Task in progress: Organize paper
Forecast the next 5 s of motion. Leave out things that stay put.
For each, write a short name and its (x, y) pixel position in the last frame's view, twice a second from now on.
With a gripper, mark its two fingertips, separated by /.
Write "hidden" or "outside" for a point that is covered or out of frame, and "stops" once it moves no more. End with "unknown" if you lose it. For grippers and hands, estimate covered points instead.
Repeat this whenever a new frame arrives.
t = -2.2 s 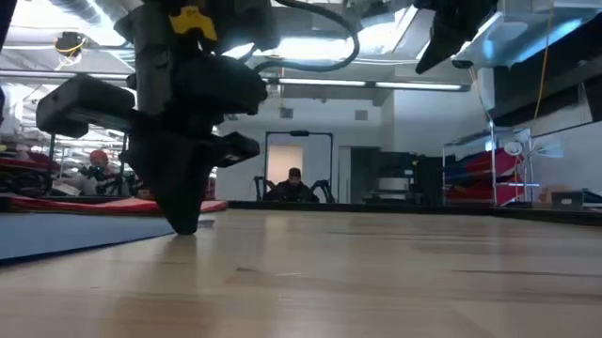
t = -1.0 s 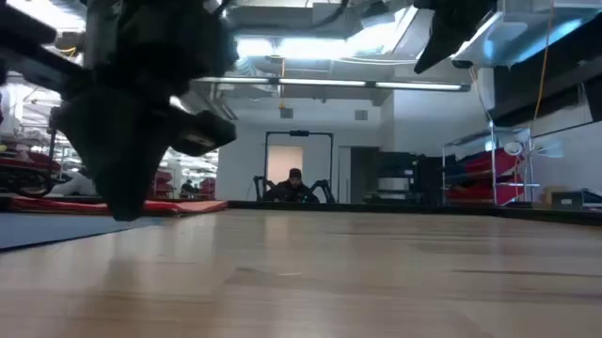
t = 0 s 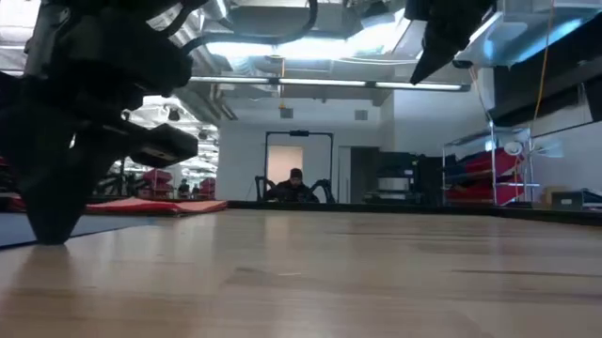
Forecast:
orange-red paper sheet: (120, 204) (120, 204) (120, 204) (120, 204) (120, 204) (120, 204) (120, 204) (120, 204) (122, 204) (147, 200) (240, 192)
left gripper: (49, 244)/(57, 242) (14, 213)/(19, 208) (78, 150)/(83, 146) (164, 107)/(170, 105) (185, 125)/(189, 123) (205, 144)/(209, 142) (185, 167)/(191, 167) (164, 198)/(172, 195) (143, 212)/(149, 208) (158, 193)/(162, 190) (251, 173)/(254, 169)
right gripper: (410, 83)/(414, 84) (410, 83)/(414, 84) (406, 79)/(410, 81) (397, 78)/(401, 81) (384, 85)/(388, 90) (371, 92)/(375, 100) (376, 102)/(381, 109) (378, 107)/(383, 113) stops

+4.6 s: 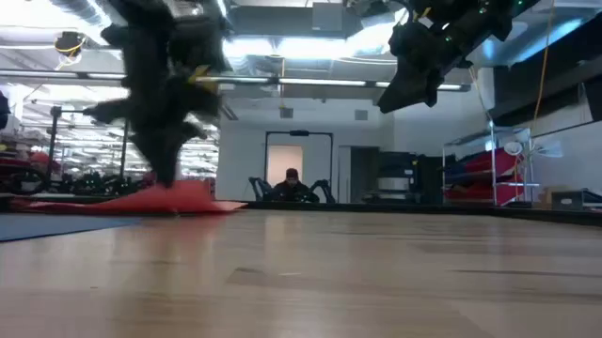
orange-red paper sheet: (155, 199) (262, 191) (339, 199) (367, 197) (352, 217) (352, 217) (352, 217) (383, 218) (414, 219) (420, 219) (472, 220)
left gripper: (166, 187)/(169, 184) (272, 169)/(276, 165) (332, 182)/(336, 177) (374, 172)/(388, 154) (371, 158)/(378, 149) (326, 138)/(333, 134) (305, 91)/(307, 88) (300, 80)/(301, 77) (299, 81)/(300, 78) (294, 90)/(294, 86) (291, 94)/(291, 90)
right gripper: (378, 107)/(383, 114) (378, 107)/(383, 114) (378, 107)/(383, 114) (379, 108)/(384, 115) (386, 115)/(390, 120) (383, 148)/(388, 152) (371, 195)/(380, 197) (410, 218)/(416, 219) (420, 210)/(428, 211) (384, 213)/(390, 215) (446, 216)/(451, 217)

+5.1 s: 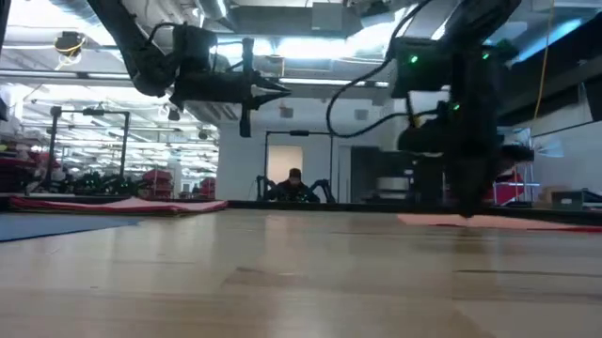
left gripper: (291, 94)/(291, 90) (290, 97)/(290, 94) (290, 101)/(290, 98) (290, 102)/(290, 100) (290, 102)/(290, 100) (290, 102)/(290, 100) (290, 102)/(290, 100) (289, 93)/(289, 90) (284, 72)/(284, 69) (269, 53)/(270, 50) (194, 95)/(197, 92)
right gripper: (464, 216)/(469, 217) (481, 218)/(487, 219) (499, 221)/(505, 222) (488, 213)/(495, 215) (459, 200)/(467, 202) (459, 206)/(466, 207) (465, 216)/(472, 217) (470, 215)/(477, 216) (471, 208)/(478, 209) (455, 191)/(462, 193) (404, 159)/(410, 163)

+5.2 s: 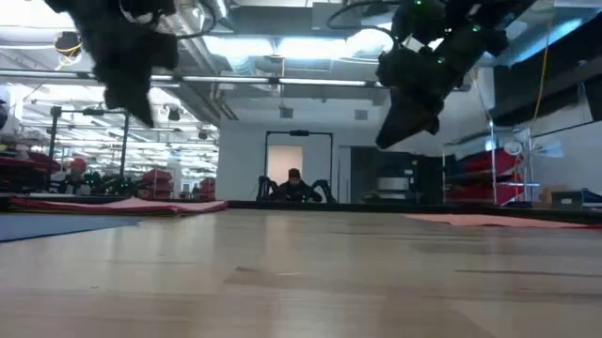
pink paper sheet: (120, 205) (120, 205) (120, 205) (124, 205) (152, 206) (215, 211) (278, 217) stops
left gripper: (150, 128)/(153, 125) (152, 168)/(160, 163) (153, 203)/(164, 198) (154, 214)/(160, 209) (168, 197)/(172, 193) (230, 161)/(235, 152) (293, 125)/(298, 112) (295, 90)/(297, 84) (261, 65)/(262, 60) (226, 47)/(227, 42) (217, 49)/(218, 44)
right gripper: (376, 145)/(382, 149) (375, 147)/(381, 151) (375, 148)/(380, 153) (376, 149)/(382, 153) (377, 150)/(383, 155) (377, 151)/(383, 155) (377, 151)/(383, 156) (355, 156)/(361, 161) (333, 171)/(339, 176) (315, 186)/(320, 191) (312, 194)/(318, 198)

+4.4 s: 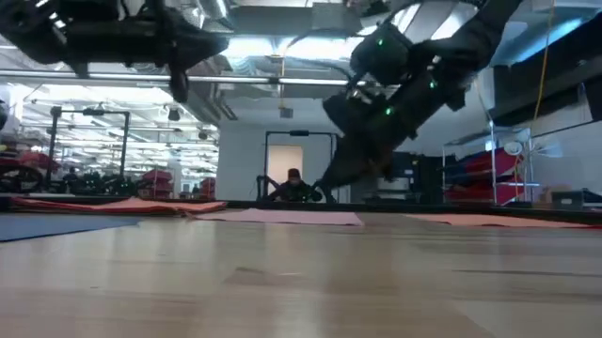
pink paper sheet: (281, 217) (281, 217) (281, 217) (280, 221) (357, 235) (435, 264) (453, 278) (453, 278) (454, 278) (466, 276) (508, 267)
left gripper: (228, 46)/(229, 41) (219, 49)/(220, 43) (211, 51)/(211, 46) (209, 53)/(209, 48) (210, 60)/(210, 54) (210, 60)/(210, 55) (210, 61)/(210, 56) stops
right gripper: (315, 185)/(321, 190) (313, 193)/(319, 197) (310, 200)/(316, 204) (321, 221)/(327, 223) (410, 234)/(418, 236) (543, 242)/(552, 244) (578, 185)/(580, 188) (483, 164)/(493, 168) (492, 216)/(504, 219) (536, 248)/(548, 249) (596, 235)/(598, 237)

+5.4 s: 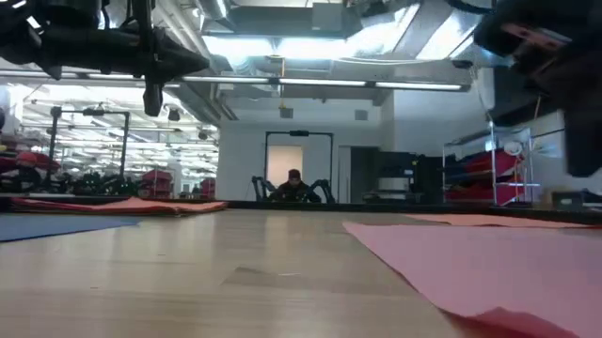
pink paper sheet: (508, 267) (508, 267) (508, 267) (517, 264) (528, 255) (539, 247) (539, 247) (547, 241) (551, 239) (554, 238) (556, 238)
right gripper: (571, 174)/(584, 177) (513, 220)/(524, 223) (565, 241)/(582, 244) (588, 250)/(600, 253) (595, 229)/(600, 232) (600, 208)/(600, 211) (588, 241)/(600, 244) (600, 247)/(600, 250) (600, 246)/(600, 249) outside outside

